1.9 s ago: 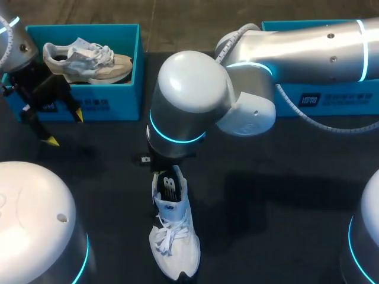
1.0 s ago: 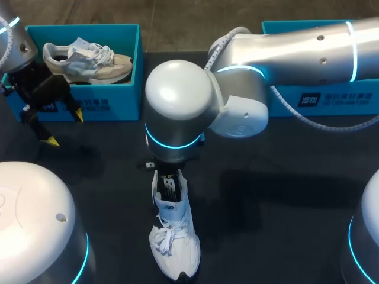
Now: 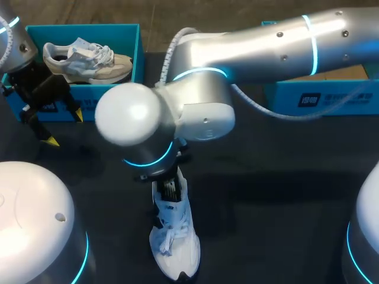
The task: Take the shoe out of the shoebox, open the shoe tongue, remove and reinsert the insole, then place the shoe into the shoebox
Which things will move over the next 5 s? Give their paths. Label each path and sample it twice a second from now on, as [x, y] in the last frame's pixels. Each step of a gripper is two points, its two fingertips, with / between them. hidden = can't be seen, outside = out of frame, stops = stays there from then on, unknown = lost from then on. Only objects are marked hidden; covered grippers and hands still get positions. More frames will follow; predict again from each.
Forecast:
robot's right gripper: [169, 179]/[169, 179] [171, 180]/[171, 180] [177, 180]/[177, 180] [177, 183]/[177, 183] [177, 181]/[177, 181] [180, 179]/[180, 179] [180, 185]/[180, 185] [176, 185]/[176, 185] [177, 191]/[177, 191] [175, 194]/[175, 194] [176, 181]/[176, 181]

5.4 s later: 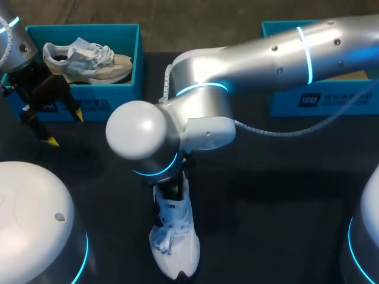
robot's right gripper: [175, 182]/[175, 182] [172, 185]/[172, 185] [173, 178]/[173, 178] [171, 180]/[171, 180] [169, 191]/[169, 191] [164, 195]/[176, 193] [154, 199]/[187, 195] [152, 206]/[186, 201] [150, 217]/[185, 209] [153, 219]/[188, 207] [156, 233]/[192, 217]

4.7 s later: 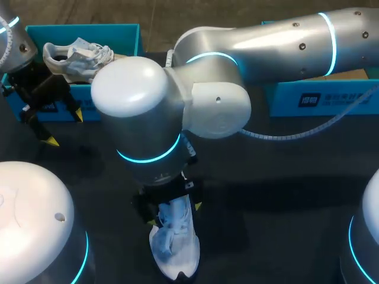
robot's right gripper: [157, 222]/[192, 208] [154, 235]/[187, 220] [162, 232]/[178, 223] [170, 214]/[183, 208] [173, 204]/[185, 201] [169, 199]/[181, 195] [166, 196]/[178, 193] [161, 184]/[177, 180] [157, 181]/[190, 167] [164, 185]/[185, 159] [174, 177]/[179, 146]

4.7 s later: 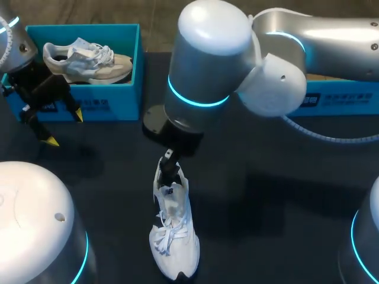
white sneaker: [175, 224] [175, 224] [175, 224] [175, 224] [175, 224] [174, 223] [177, 220] [183, 204] [205, 164] [210, 159] [223, 148]
robot's right gripper: [167, 185]/[182, 156] [172, 175]/[175, 144] [169, 173]/[170, 144] [171, 175]/[170, 147] [170, 177]/[169, 150] [170, 179]/[168, 156] [168, 172]/[168, 167] [177, 154]/[177, 149] [193, 116]/[192, 111] [199, 106]/[198, 101] [208, 102]/[208, 96]

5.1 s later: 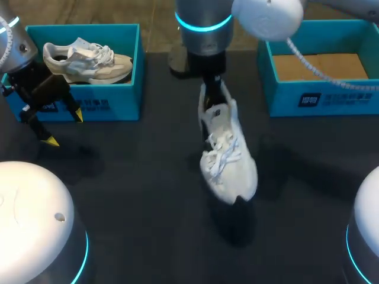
white sneaker: [226, 146] [265, 108] [294, 79] [300, 70] [308, 62] [326, 50] [343, 39] [339, 46] [326, 44] [329, 38] [329, 35]
robot's right gripper: [213, 93]/[212, 88] [245, 63]/[243, 58] [269, 38]/[267, 34] [272, 34]/[270, 29] [287, 21]/[286, 17] [311, 9]/[309, 5] [328, 9]/[327, 5] [349, 15]/[351, 12] [358, 22]/[362, 19] [370, 26]/[375, 24] [376, 28]/outside

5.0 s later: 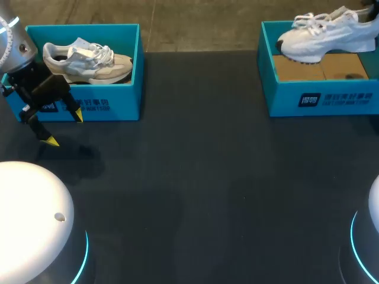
white sneaker: [329, 35] [335, 29] [335, 36] [336, 43] [338, 50] [339, 57] [340, 64] [335, 71] [330, 77] [329, 78] [327, 79]
robot's right gripper: [376, 28]/outside outside outside outside outside outside outside outside [372, 83]/[377, 83] [369, 89]/[374, 89] [367, 90]/[372, 90]

